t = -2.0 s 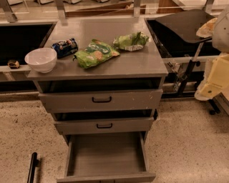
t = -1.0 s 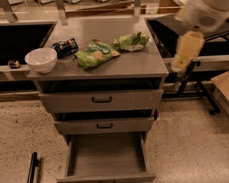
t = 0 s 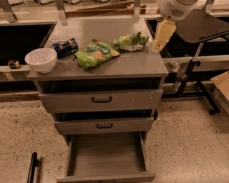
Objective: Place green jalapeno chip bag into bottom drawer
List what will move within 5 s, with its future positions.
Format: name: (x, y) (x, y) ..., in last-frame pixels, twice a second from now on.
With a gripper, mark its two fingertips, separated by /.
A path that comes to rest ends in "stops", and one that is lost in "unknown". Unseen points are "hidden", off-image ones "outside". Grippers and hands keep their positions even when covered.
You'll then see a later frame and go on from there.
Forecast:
green jalapeno chip bag: (131, 42) (131, 42) (131, 42) (131, 42) (131, 42) (132, 44) (136, 46) (137, 50) (137, 51) (132, 53) (129, 60)
robot gripper: (155, 50)/(159, 6) (143, 46)/(147, 7) (133, 48)/(136, 12) (128, 53)/(128, 20) (126, 51)/(126, 30) (126, 47)/(126, 37) (129, 45)/(127, 38) (130, 48)/(130, 40) (131, 49)/(130, 40) (126, 51)/(125, 41) (122, 59)/(119, 48)

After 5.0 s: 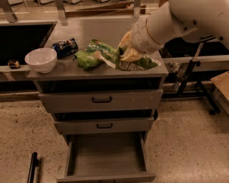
green jalapeno chip bag: (129, 60) (128, 72) (128, 80) (128, 92) (127, 117) (126, 120) (125, 123) (125, 131) (125, 139) (124, 143) (123, 148)
robot gripper: (122, 59)/(119, 48) (118, 72)/(115, 59) (118, 80)/(116, 68) (120, 92)/(118, 81) (122, 115)/(121, 107) (122, 118)/(121, 109) (122, 121)/(121, 112) (122, 130)/(121, 121) (123, 139)/(122, 131) (122, 143)/(121, 136) (121, 148)/(121, 140)

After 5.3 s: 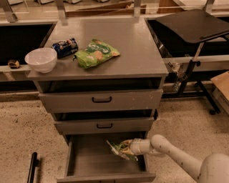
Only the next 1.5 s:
green jalapeno chip bag: (122, 150) (121, 154) (120, 159) (120, 161)
robot gripper: (121, 151)/(121, 144) (120, 153)/(121, 142) (120, 155)/(121, 139) (120, 156)/(121, 138)

